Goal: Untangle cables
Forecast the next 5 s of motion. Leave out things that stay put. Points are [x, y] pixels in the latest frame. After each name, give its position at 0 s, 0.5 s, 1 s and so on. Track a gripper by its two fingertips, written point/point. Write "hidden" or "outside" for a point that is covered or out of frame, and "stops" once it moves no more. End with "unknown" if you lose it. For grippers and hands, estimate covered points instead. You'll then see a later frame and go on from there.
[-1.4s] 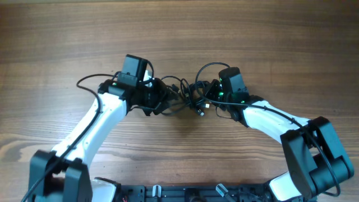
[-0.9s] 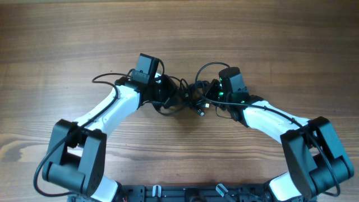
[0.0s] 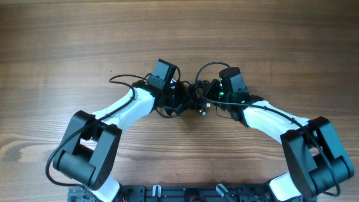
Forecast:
tangled black cable bundle: [190, 97] [190, 97] [190, 97] [188, 94] [186, 87] [184, 84] [178, 81] [174, 80] [175, 82] [179, 89] [181, 92]
robot's left gripper: [191, 106]/[196, 100] [190, 105]/[195, 100] [194, 103]/[194, 102] [198, 96]/[198, 95] [176, 75]/[176, 75] [160, 69]/[160, 69] [140, 65]/[140, 65] [125, 64]/[125, 64] [131, 67]/[131, 67] [150, 81]/[150, 81] [156, 97]/[157, 96]
robot's right gripper: [204, 89]/[205, 90] [204, 89]/[205, 90] [204, 89]/[205, 90] [204, 88]/[205, 89] [201, 86]/[202, 87] [199, 86]/[200, 86] [196, 84]/[197, 85] [193, 83]/[193, 84] [194, 85]/[195, 85] [200, 88]/[200, 89] [200, 88]/[201, 88]

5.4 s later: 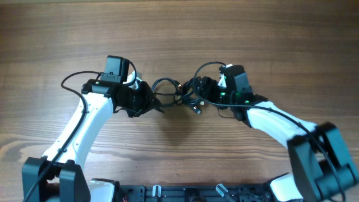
tangled black cable bundle: [181, 94] [181, 94] [184, 94] [185, 94] [186, 94] [187, 94] [189, 94] [191, 94] [194, 95] stops
robot's left gripper: [158, 104]/[159, 103] [155, 102]/[155, 102] [164, 103]/[164, 103] [163, 103]/[164, 103] [158, 98]/[158, 98] [168, 110]/[169, 109] [172, 118]/[179, 117] [160, 104]/[171, 103] [186, 107]/[191, 106] [185, 98]/[190, 97] [187, 95]/[192, 94]
robot's right gripper: [193, 86]/[206, 94] [203, 83]/[204, 83] [190, 80]/[190, 80] [192, 91]/[192, 91] [195, 98]/[195, 98] [196, 98]/[197, 98] [197, 95]/[199, 96] [202, 89]/[203, 89] [202, 95]/[202, 95] [201, 93]/[201, 93] [202, 92]/[202, 92]

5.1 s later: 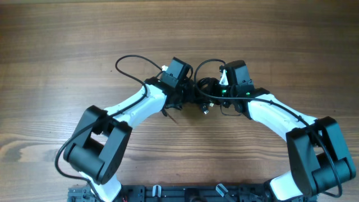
tangled black cable bundle: [195, 95] [190, 86] [185, 78] [180, 72] [187, 81] [198, 86] [199, 91] [198, 91] [200, 93] [197, 91] [195, 92]
robot's left gripper: [187, 96]/[192, 94] [197, 93]/[197, 93] [183, 69]/[183, 69] [172, 70]/[172, 70] [178, 83]/[178, 83] [187, 92]/[187, 92] [188, 95]/[188, 95] [189, 95]/[189, 95] stops
robot's right gripper: [202, 92]/[202, 92] [202, 92]/[202, 92] [204, 93]/[204, 93] [218, 76]/[220, 76] [209, 81]/[214, 78] [205, 91]/[207, 85] [201, 103]/[203, 91] [201, 99]/[202, 91] [197, 101]/[198, 93] [192, 91]/[194, 85] [192, 90]/[196, 80]

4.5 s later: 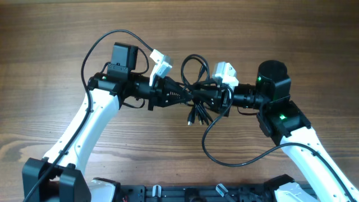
tangled black cable bundle: [197, 91] [195, 92] [194, 93] [194, 93] [195, 90] [197, 89] [199, 88] [192, 87] [182, 87] [173, 87] [178, 92]
robot's left gripper: [191, 97]/[191, 97] [191, 97]/[191, 97] [185, 91]/[185, 91] [186, 90]/[186, 90] [188, 92]/[188, 92] [188, 93]/[188, 93] [186, 87]/[186, 87] [179, 81]/[179, 81] [176, 82]/[176, 82] [170, 83]/[170, 83] [174, 93]/[174, 93]
robot's right gripper: [192, 91]/[194, 85] [192, 90]/[196, 80] [193, 89]/[196, 81] [196, 90]/[199, 81] [195, 84]/[197, 77] [194, 85]/[195, 83] [196, 78]/[196, 77] [218, 69]/[218, 69] [226, 75]/[228, 74] [225, 74]/[234, 76] [205, 85]/[211, 87]

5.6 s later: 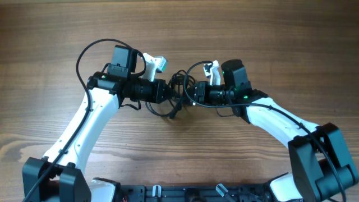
tangled black cable bundle: [177, 93] [177, 93] [177, 91] [181, 86] [191, 82] [197, 88] [183, 90] [157, 86] [152, 86] [150, 86] [151, 89]
robot's left gripper: [173, 93]/[173, 93] [173, 93]/[173, 93] [173, 95]/[173, 95] [172, 96]/[172, 96] [170, 96]/[170, 96] [164, 99]/[164, 99] [130, 91]/[130, 91] [121, 93]/[132, 85] [128, 96]/[150, 87] [121, 71]/[149, 65] [147, 74]/[159, 73]
robot's right gripper: [184, 93]/[188, 94] [183, 94]/[187, 95] [182, 95]/[182, 95] [185, 78]/[185, 78] [213, 67]/[213, 67] [234, 69]/[234, 69] [260, 80]/[260, 81] [251, 85]/[254, 90] [225, 89]/[230, 94] [213, 94]/[220, 99] [212, 95]/[219, 99]

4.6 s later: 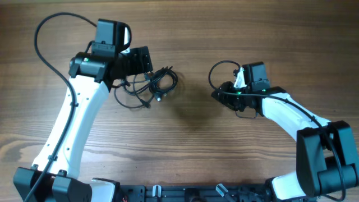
tangled black cable bundle: [150, 86] [151, 90] [152, 94] [156, 97] [162, 99] [167, 99] [168, 98] [168, 98] [168, 99] [176, 98] [187, 96]
robot's left gripper: [126, 65]/[149, 60] [148, 80]/[161, 79] [156, 85]/[160, 84] [171, 93]/[171, 93] [175, 84]/[175, 84] [159, 74]/[178, 68] [137, 70]/[137, 70] [125, 82]/[125, 82] [114, 87]/[115, 87] [125, 97]/[125, 96] [137, 93]/[138, 93]
robot's right gripper: [212, 95]/[219, 99] [212, 95]/[219, 99] [212, 95]/[220, 99] [212, 95]/[220, 99] [212, 95]/[220, 99] [212, 95]/[220, 99] [206, 86]/[206, 86] [168, 87]/[168, 86] [147, 90]/[147, 90] [171, 89]/[171, 89] [190, 89]/[190, 89]

